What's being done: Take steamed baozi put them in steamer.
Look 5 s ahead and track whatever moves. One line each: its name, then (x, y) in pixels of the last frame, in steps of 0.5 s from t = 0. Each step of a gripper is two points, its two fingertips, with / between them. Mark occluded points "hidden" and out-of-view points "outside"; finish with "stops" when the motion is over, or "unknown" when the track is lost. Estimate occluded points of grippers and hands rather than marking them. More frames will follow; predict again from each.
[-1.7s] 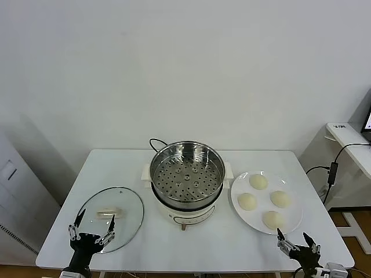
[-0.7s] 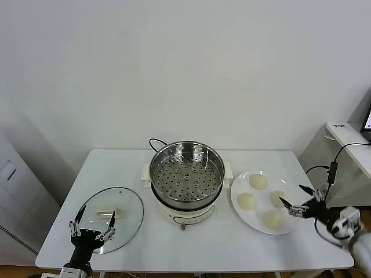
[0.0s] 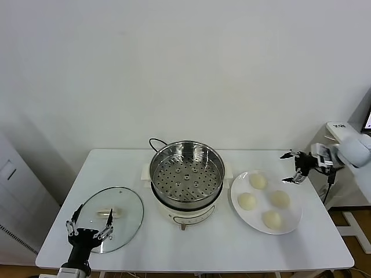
white baozi: (259, 181) (259, 181) (259, 181) (254, 166) (250, 150) (231, 149) (201, 157) (188, 161) stops
robot's left gripper: (89, 192)/(117, 197) (86, 192)/(116, 196) (88, 192)/(117, 196) (87, 191)/(116, 196) (82, 191)/(112, 195) (75, 189)/(107, 193) (70, 187)/(102, 191) (66, 190)/(99, 193) (66, 192)/(99, 195) (66, 187)/(100, 191) (69, 187)/(102, 191)
robot's right gripper: (281, 154)/(283, 174) (269, 162)/(274, 181) (262, 168)/(266, 185) (263, 170)/(265, 179) (254, 144)/(257, 150) (213, 137)/(218, 142) (192, 153)/(199, 156) (184, 157)/(198, 160) (181, 144)/(201, 152) (231, 126)/(243, 144) (255, 165)/(264, 184)

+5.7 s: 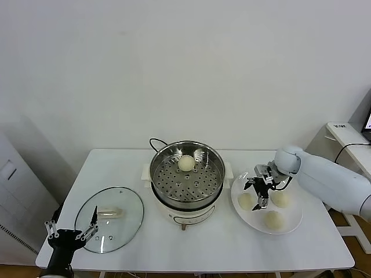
white baozi: (247, 201) (246, 200) (252, 184) (224, 152) (187, 169) (170, 177) stops
white baozi: (273, 220) (273, 220) (273, 220) (273, 220) (273, 220) (273, 220) (273, 220) (273, 220) (273, 220) (268, 211) (254, 189)
robot's left gripper: (70, 190)/(102, 193) (70, 191)/(102, 195) (69, 189)/(102, 192) (69, 187)/(102, 190) (68, 186)/(101, 189) (69, 186)/(102, 189) (68, 186)/(102, 189) (71, 182)/(104, 186) (75, 182)/(107, 186) stops
robot's right gripper: (248, 186)/(255, 205) (249, 190)/(253, 203) (254, 169)/(256, 175) (219, 149)/(221, 156) (182, 167)/(183, 174) (170, 168)/(171, 183) (185, 150)/(187, 171) (248, 148)/(254, 169) (271, 186)/(281, 207) (274, 203)/(284, 224) (275, 208)/(281, 219)

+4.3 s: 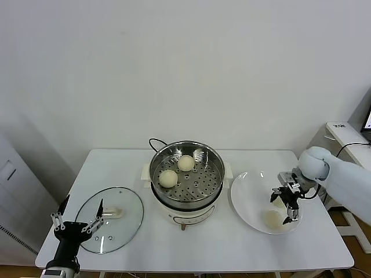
white baozi: (273, 220) (260, 197) (246, 175) (232, 153) (202, 177) (193, 192) stops
robot's left gripper: (76, 183)/(108, 187) (75, 184)/(107, 188) (74, 183)/(106, 187) (70, 181)/(103, 185) (69, 179)/(102, 183) (70, 179)/(103, 183) (71, 178)/(104, 183) (76, 176)/(109, 181) (79, 180)/(111, 185) (79, 183)/(111, 188) (78, 184)/(110, 189)
robot's right gripper: (275, 199)/(286, 219) (273, 207)/(281, 223) (272, 192)/(277, 201) (226, 147)/(233, 155) (195, 177)/(206, 179) (187, 191)/(204, 190) (194, 163)/(216, 169) (254, 142)/(268, 160) (280, 172)/(289, 191) (282, 184)/(290, 203) (281, 188)/(286, 199)

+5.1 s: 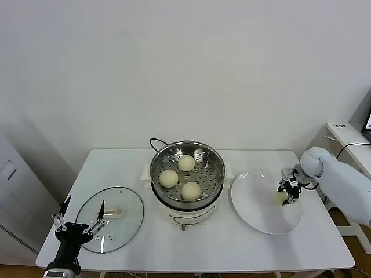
white baozi: (282, 197) (257, 162) (214, 154) (210, 164) (207, 172) stops
robot's left gripper: (77, 183)/(110, 188) (75, 180)/(108, 185) (71, 179)/(104, 183) (72, 179)/(105, 183) (71, 180)/(104, 184) (73, 179)/(106, 183) (78, 176)/(110, 181) (81, 178)/(113, 185) (82, 181)/(111, 191) (104, 195)/(118, 210) (108, 193)/(115, 207)
robot's right gripper: (283, 187)/(286, 197) (252, 152)/(255, 158) (216, 151)/(219, 157) (210, 164)/(213, 172) (207, 159)/(213, 175) (206, 132)/(208, 152) (244, 93)/(228, 106) (290, 137)/(270, 138) (321, 204)/(297, 200) (334, 222)/(307, 217) (341, 229)/(313, 224)

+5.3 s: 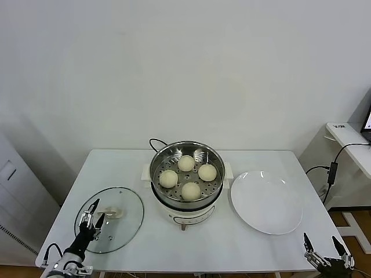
round glass lid: (109, 220) (107, 217) (105, 214) (97, 199) (106, 180) (138, 176) (157, 173) (176, 171) (187, 169) stops
robot's left gripper: (107, 189)/(113, 203) (110, 183)/(116, 196) (112, 184)/(114, 189) (100, 175)/(100, 176) (106, 143)/(107, 144) (153, 145)/(154, 146) (187, 141)/(187, 143) (195, 140)/(195, 142) (193, 142)/(193, 143) (191, 141)/(192, 148) (184, 138)/(192, 155)
robot's right gripper: (342, 231)/(314, 226) (342, 234)/(314, 229) (343, 236)/(314, 231) (337, 231)/(309, 228) (326, 223)/(300, 223) (322, 225)/(296, 226) (320, 228)/(295, 228) (319, 230)/(294, 230) (318, 230)/(293, 230) (318, 230)/(293, 231) (315, 226)/(290, 227)

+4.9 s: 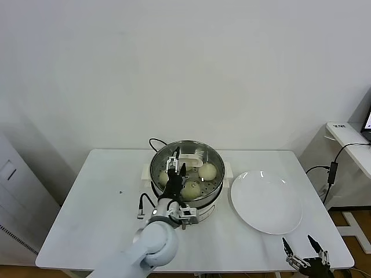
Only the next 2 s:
robot's left gripper: (186, 139)/(192, 154) (168, 131)/(185, 149) (132, 137)/(157, 149) (106, 158)/(133, 164) unknown
robot's right gripper: (315, 229)/(291, 230) (311, 202)/(286, 202) (298, 188)/(274, 188) (292, 190)/(269, 190) unknown

